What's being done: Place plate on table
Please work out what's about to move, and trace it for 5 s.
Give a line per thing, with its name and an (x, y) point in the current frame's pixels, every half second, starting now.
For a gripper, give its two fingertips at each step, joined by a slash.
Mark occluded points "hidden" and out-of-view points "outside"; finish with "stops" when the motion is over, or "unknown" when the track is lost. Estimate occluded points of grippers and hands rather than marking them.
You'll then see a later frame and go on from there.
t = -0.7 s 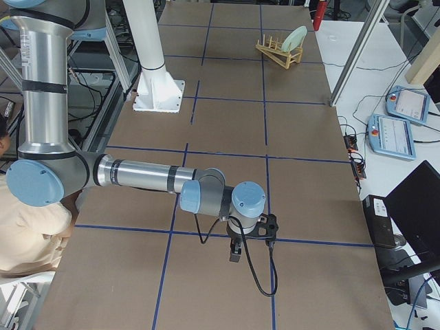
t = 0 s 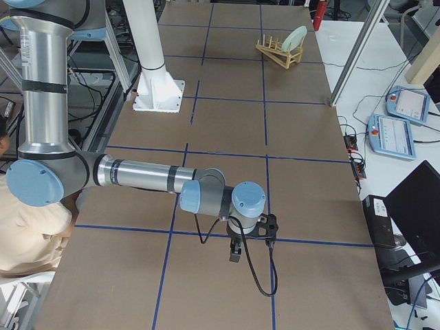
pale green plate: (294, 39) (294, 39) (294, 39) (294, 39) (294, 39) (294, 39) (294, 39) (294, 39) (296, 34) (294, 27) (283, 36)
right gripper: outside outside outside outside (289, 13)/(296, 10) (294, 22)/(303, 16) (298, 27)/(307, 22) (300, 27)/(305, 25) (304, 21)/(306, 20) (302, 12)/(305, 12) (292, 25)/(294, 24)

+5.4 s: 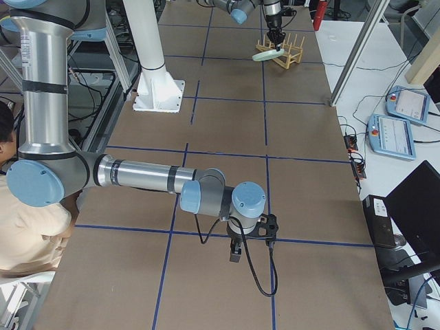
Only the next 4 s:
pale green plate: (268, 55) (252, 62) (236, 70) (233, 72) stops
right gripper: (278, 51)/(279, 49) (259, 64)/(262, 62) (241, 77)/(244, 75) (249, 67)/(252, 65) (263, 53)/(265, 51) outside outside outside outside

